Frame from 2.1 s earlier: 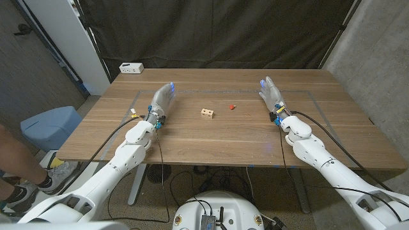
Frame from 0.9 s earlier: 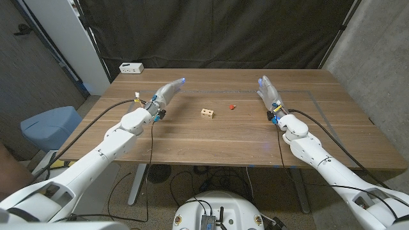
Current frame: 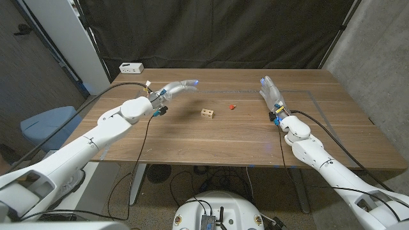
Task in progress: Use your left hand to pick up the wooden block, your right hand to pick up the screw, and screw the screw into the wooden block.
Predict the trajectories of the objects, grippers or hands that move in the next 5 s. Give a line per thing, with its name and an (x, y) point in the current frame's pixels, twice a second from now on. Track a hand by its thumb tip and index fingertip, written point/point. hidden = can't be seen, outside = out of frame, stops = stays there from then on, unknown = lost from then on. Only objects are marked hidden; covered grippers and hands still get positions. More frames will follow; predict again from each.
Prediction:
left robot hand: (196, 89)/(197, 81) (201, 95)/(203, 85) (201, 102)/(204, 88) (201, 104)/(205, 90) (201, 109)/(207, 94) (201, 111)/(209, 97) (201, 113)/(210, 99) (201, 115)/(211, 101) (201, 117)/(211, 104) (202, 119)/(212, 107) (203, 120)/(213, 108)

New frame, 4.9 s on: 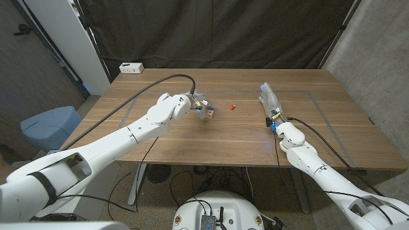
wooden block with holes: (207, 113) (207, 113) (207, 113) (207, 113) (207, 113) (207, 113) (208, 113) (208, 112) (207, 109) (208, 106) (208, 102)
left robot hand: (203, 119)/(213, 107) (204, 120)/(213, 109) (205, 119)/(213, 109) (206, 119)/(214, 110) (207, 118)/(214, 111) (207, 117)/(214, 113) (207, 117)/(213, 113) (207, 116)/(213, 112) (206, 114)/(212, 109) (207, 110)/(212, 104) (207, 107)/(211, 100)

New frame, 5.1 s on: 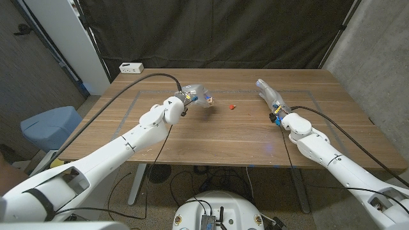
wooden block with holes: (208, 101) (210, 99) (211, 99) (211, 100) (212, 101) (213, 103) (214, 105) (215, 106) (217, 107) (218, 108) (220, 109)
left robot hand: (207, 107)/(211, 99) (208, 105)/(212, 97) (209, 105)/(213, 96) (209, 105)/(213, 96) (210, 106)/(214, 96) (211, 108)/(215, 99) (213, 109)/(216, 100) (214, 109)/(217, 101) (216, 110)/(219, 102) (217, 111)/(220, 103) (219, 112)/(221, 104)
right robot hand: (259, 94)/(257, 83) (258, 91)/(253, 82) (253, 89)/(248, 81) (246, 89)/(244, 81) (240, 90)/(240, 81) (237, 92)/(236, 82) (236, 94)/(233, 82) (237, 95)/(231, 84) (237, 97)/(229, 85) (238, 99)/(227, 88) (237, 102)/(226, 91)

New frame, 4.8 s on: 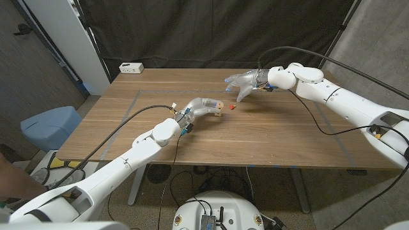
right robot hand: (238, 101)/(226, 90) (236, 103)/(225, 93) (235, 106)/(224, 96) (236, 108)/(224, 97) (236, 109)/(225, 99) (236, 110)/(226, 101) (236, 111)/(228, 103) stops

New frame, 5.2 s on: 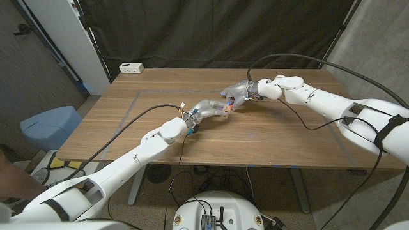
red-headed screw: (232, 107) (232, 106) (232, 106) (232, 105) (232, 105) (232, 105) (232, 104) (232, 101) (232, 98) (233, 94) (233, 89)
right robot hand: (234, 109)/(229, 103) (233, 109)/(230, 103) (233, 108)/(230, 103) (233, 108)/(230, 103) (233, 108)/(230, 103) (233, 107)/(230, 103) (233, 106)/(230, 101) (233, 103)/(231, 98) (233, 100)/(231, 95) (233, 96)/(233, 91) (233, 91)/(233, 86)

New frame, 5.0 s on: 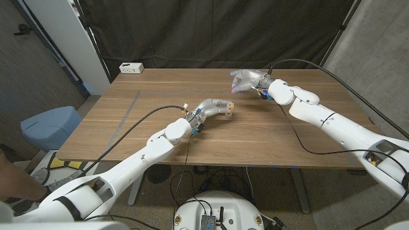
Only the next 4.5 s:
wooden block with holes: (229, 109) (230, 108) (231, 107) (232, 105) (234, 103) (236, 103) stops
red-headed screw: (233, 89) (235, 85) (237, 81) (238, 77) (241, 74) (242, 74) (244, 75) (244, 76) (243, 77) (244, 79)
left robot hand: (228, 112)/(231, 104) (229, 111)/(231, 103) (230, 109)/(232, 102) (231, 108)/(233, 100) (232, 106)/(234, 99) (235, 106)/(236, 99) stops
right robot hand: (233, 91)/(233, 86) (234, 87)/(235, 82) (235, 83)/(238, 78) (236, 79)/(240, 75) (239, 77)/(243, 73) (241, 76)/(245, 72) (242, 77)/(246, 74) (242, 78)/(246, 74) (242, 79)/(245, 76) (242, 82)/(246, 78)

